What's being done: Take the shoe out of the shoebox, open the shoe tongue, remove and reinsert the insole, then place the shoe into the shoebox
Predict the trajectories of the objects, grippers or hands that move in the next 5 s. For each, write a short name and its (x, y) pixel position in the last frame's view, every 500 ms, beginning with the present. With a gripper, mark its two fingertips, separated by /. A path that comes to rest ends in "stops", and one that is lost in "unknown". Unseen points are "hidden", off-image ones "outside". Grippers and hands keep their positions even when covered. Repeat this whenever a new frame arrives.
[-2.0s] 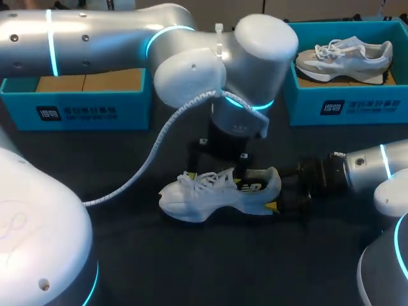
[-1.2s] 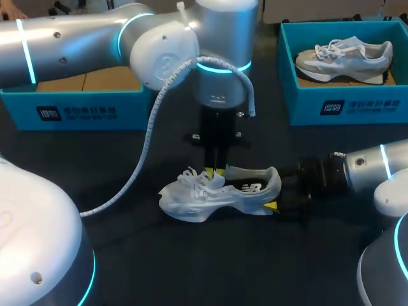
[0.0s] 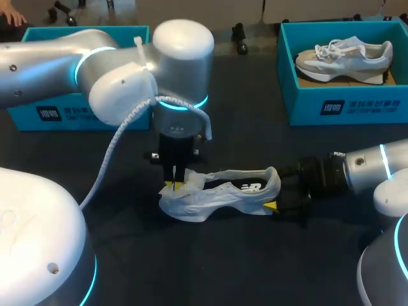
robot's left gripper: (172, 186)/(174, 186) (165, 191)/(178, 192) (161, 177)/(195, 181) (172, 163)/(206, 173) (190, 141)/(216, 163) (202, 137)/(209, 159) (215, 162)/(215, 162) (233, 174)/(233, 174) (242, 179)/(242, 179) (242, 179)/(242, 179) (243, 182)/(243, 183)

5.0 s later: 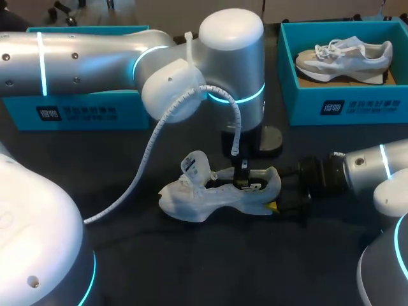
blue and black insole: (224, 191) (224, 191) (224, 191) (224, 191) (224, 191) (224, 191) (224, 190) (224, 186) (224, 184) (226, 182) (233, 182)
robot's left gripper: (243, 182)/(243, 183) (243, 191)/(243, 192) (245, 195)/(245, 196) (244, 193)/(243, 202) (245, 190)/(243, 202) (242, 194)/(242, 197) (239, 193)/(239, 193) (233, 185)/(233, 186) (231, 177)/(230, 178) (236, 175)/(235, 176) (248, 178)/(248, 179)

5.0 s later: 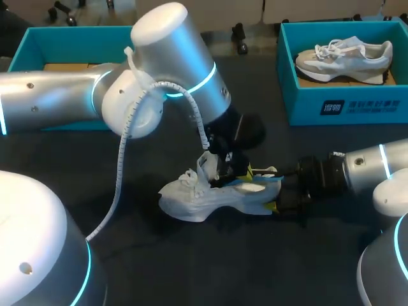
blue and black insole: (233, 182) (234, 183) (235, 183) (235, 183) (236, 182) (240, 179) (251, 168) (259, 156) (264, 143) (260, 122) (256, 102)
robot's left gripper: (248, 178)/(248, 179) (250, 169)/(246, 188) (246, 174)/(242, 195) (249, 174)/(247, 195) (254, 180)/(253, 188) (258, 177)/(257, 179) (269, 160)/(269, 162) (280, 145)/(280, 146) (284, 127)/(284, 128) (283, 98)/(284, 100) (262, 80)/(262, 81)

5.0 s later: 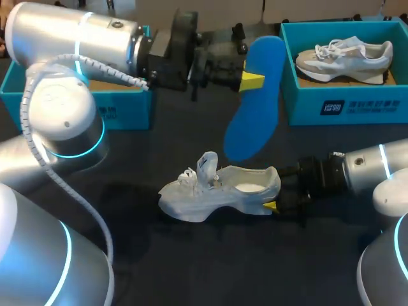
blue and black insole: (256, 102) (251, 104) (249, 103) (252, 101) (254, 107) (248, 111) (244, 113) (241, 116) stops
robot's left gripper: (262, 80)/(262, 81) (258, 82)/(258, 84) (255, 75)/(255, 76) (260, 64)/(260, 65) (260, 65)/(260, 65) (255, 70)/(254, 70) (248, 71)/(247, 71) (246, 76)/(245, 76) stops
robot's right gripper: (264, 205)/(263, 182) (264, 205)/(263, 182) (264, 205)/(263, 182) (264, 205)/(263, 182) (264, 207)/(263, 180) (264, 208)/(262, 179) (264, 208)/(262, 179) (264, 208)/(262, 179) (268, 207)/(267, 177) (276, 203)/(275, 173) (280, 193)/(280, 164)

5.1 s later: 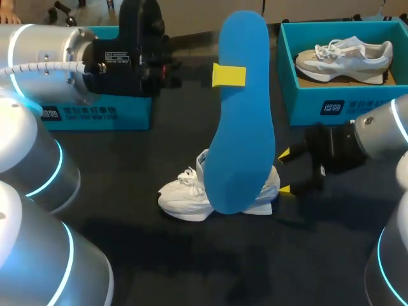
robot's right gripper: (280, 191)/(281, 162) (280, 183)/(282, 154) (283, 174)/(288, 146) (286, 173)/(290, 146) (282, 169)/(286, 143) (276, 176)/(280, 149) (276, 178)/(276, 151) (274, 176)/(274, 150) (272, 174)/(273, 147) (263, 171)/(263, 144) (254, 172)/(254, 145)

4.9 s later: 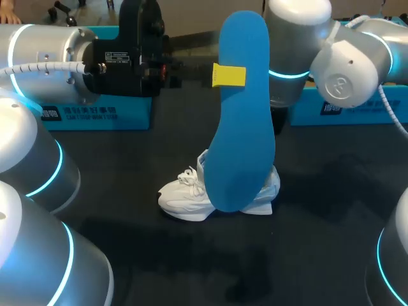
white sneaker: (218, 194) (218, 194) (218, 194) (218, 194) (217, 193) (215, 181) (217, 166) (220, 162) (225, 160) (232, 157) (233, 155)
robot's right gripper: (255, 172)/(256, 146) (245, 178)/(246, 152) (233, 182)/(236, 160) (239, 183)/(241, 170) (240, 179)/(240, 178) (239, 175)/(239, 174) (240, 162)/(240, 161) (243, 163)/(243, 162) (247, 165)/(248, 165) stops

